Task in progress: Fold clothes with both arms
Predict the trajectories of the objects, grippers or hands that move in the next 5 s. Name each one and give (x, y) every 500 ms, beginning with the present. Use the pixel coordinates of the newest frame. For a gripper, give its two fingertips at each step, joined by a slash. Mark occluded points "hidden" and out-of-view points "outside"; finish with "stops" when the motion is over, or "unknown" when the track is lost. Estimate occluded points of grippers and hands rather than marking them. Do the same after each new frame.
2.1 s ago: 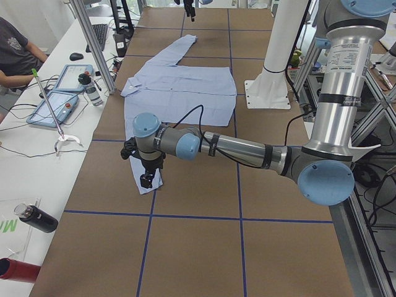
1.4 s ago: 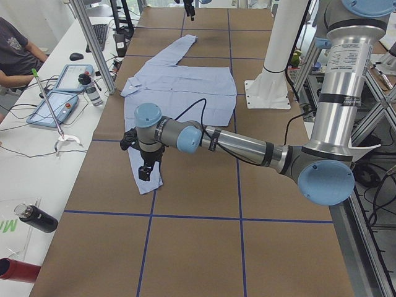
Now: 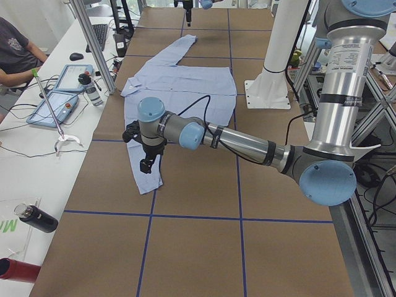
robot's left gripper: (149, 172)/(160, 156) (153, 169)/(163, 151) (157, 163)/(165, 145) (155, 159)/(164, 142) (155, 159)/(164, 142) (156, 160)/(165, 142) stops
robot's right gripper: (190, 27)/(190, 22) (190, 33)/(193, 29) (192, 35)/(196, 31) (194, 39)/(198, 34) (194, 39)/(198, 35) (194, 40)/(198, 36) (194, 40)/(198, 36) (195, 39)/(196, 39) (190, 38)/(191, 38) (176, 48)/(176, 48) (169, 68)/(169, 68)

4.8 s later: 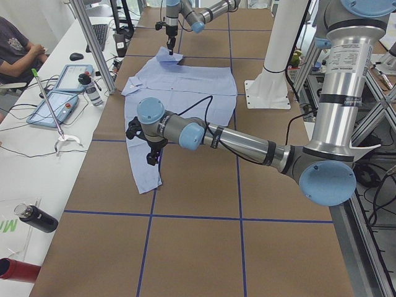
robot's left gripper: (156, 162)/(165, 144) (156, 163)/(165, 145) (156, 162)/(165, 144) (156, 162)/(165, 144) (157, 163)/(165, 144) (152, 160)/(161, 142) (139, 170)/(148, 153) (139, 181)/(147, 164) (138, 187)/(145, 171) (140, 190)/(147, 174) (148, 190)/(152, 174)
robot's right gripper: (170, 61)/(170, 61) (166, 78)/(166, 78) (165, 84)/(165, 83) (167, 88)/(167, 87) (165, 89)/(167, 86) (160, 82)/(167, 77) (159, 64)/(165, 60) (167, 55)/(172, 51) (170, 53)/(176, 49) stops

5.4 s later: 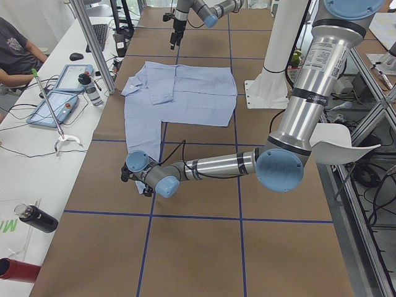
light blue shirt: (173, 103) (173, 103) (173, 103) (173, 103) (173, 103) (174, 100) (175, 98) (177, 96) stops
robot's left gripper: (152, 192)/(156, 175) (155, 190)/(159, 174) (157, 190)/(160, 178) (158, 185)/(159, 183) (155, 173)/(155, 173) (142, 135)/(142, 135) (148, 98)/(148, 98) (162, 75)/(162, 75) (173, 65)/(173, 65) (178, 63)/(178, 62) (182, 62)/(182, 61)
robot's right gripper: (173, 51)/(178, 47) (173, 50)/(178, 47) (173, 50)/(178, 47) (173, 50)/(178, 47) (173, 50)/(178, 46) (176, 49)/(181, 45) (177, 44)/(181, 39) (177, 38)/(181, 33) (177, 35)/(182, 31) stops

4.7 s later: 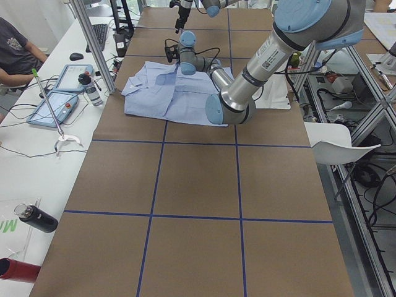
robot's left gripper: (179, 63)/(179, 62) (185, 62)/(183, 57) (187, 62)/(184, 49) (188, 72)/(187, 60) (184, 86)/(185, 73) (183, 88)/(184, 75) (183, 88)/(184, 75) (183, 88)/(184, 75) (183, 88)/(184, 76) (183, 89)/(184, 76) (186, 99)/(186, 86)
robot's right gripper: (177, 34)/(182, 30) (177, 32)/(182, 28) (178, 31)/(183, 27) (186, 41)/(192, 38) (205, 60)/(211, 57) (219, 69)/(225, 65) (223, 69)/(229, 66) (225, 71)/(231, 67) (227, 71)/(231, 68) (228, 70)/(229, 70) (229, 67)/(229, 67)

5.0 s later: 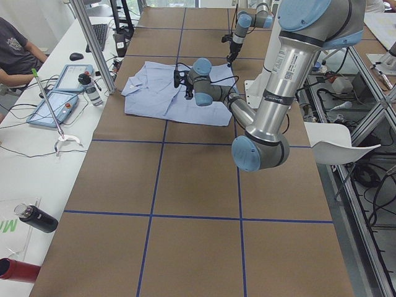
robot's left gripper: (186, 97)/(186, 85) (205, 120)/(203, 108) (218, 127)/(216, 115) (223, 127)/(220, 116) (225, 127)/(222, 118) (224, 126)/(223, 121) (224, 119)/(224, 118) (230, 107)/(230, 107) (235, 100)/(235, 100) (217, 101)/(217, 100) (189, 99)/(189, 99)
robot's right gripper: (229, 67)/(229, 67) (229, 67)/(229, 67) (229, 67)/(229, 67) (229, 67)/(229, 67) (229, 67)/(229, 67) (229, 67)/(229, 67) (229, 67)/(229, 67) (229, 64)/(229, 64) (229, 59)/(229, 59) (216, 58)/(216, 58) (195, 53)/(195, 53)

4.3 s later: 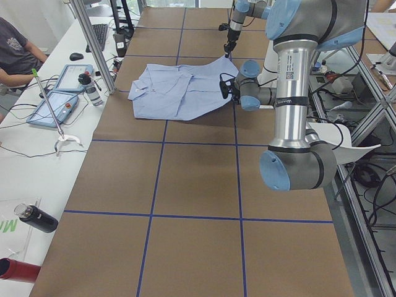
light blue shirt: (183, 89) (178, 90) (172, 90) (167, 91) (165, 91) stops
robot's left gripper: (230, 100)/(230, 99) (202, 102)/(202, 102) (177, 99)/(177, 99) (168, 104)/(168, 104) (158, 110)/(158, 110) (148, 114)/(148, 113) (144, 117)/(144, 116) (139, 121)/(139, 115) (136, 116)/(135, 109) stops
robot's right gripper: (225, 59)/(225, 59) (204, 56)/(204, 56) (186, 47)/(186, 47) (174, 45)/(175, 45) (164, 52)/(164, 52) (158, 57)/(158, 57) (157, 62)/(157, 62) (151, 62)/(157, 61) (161, 61)/(168, 59) (181, 62)/(187, 60) (187, 66)/(192, 64)

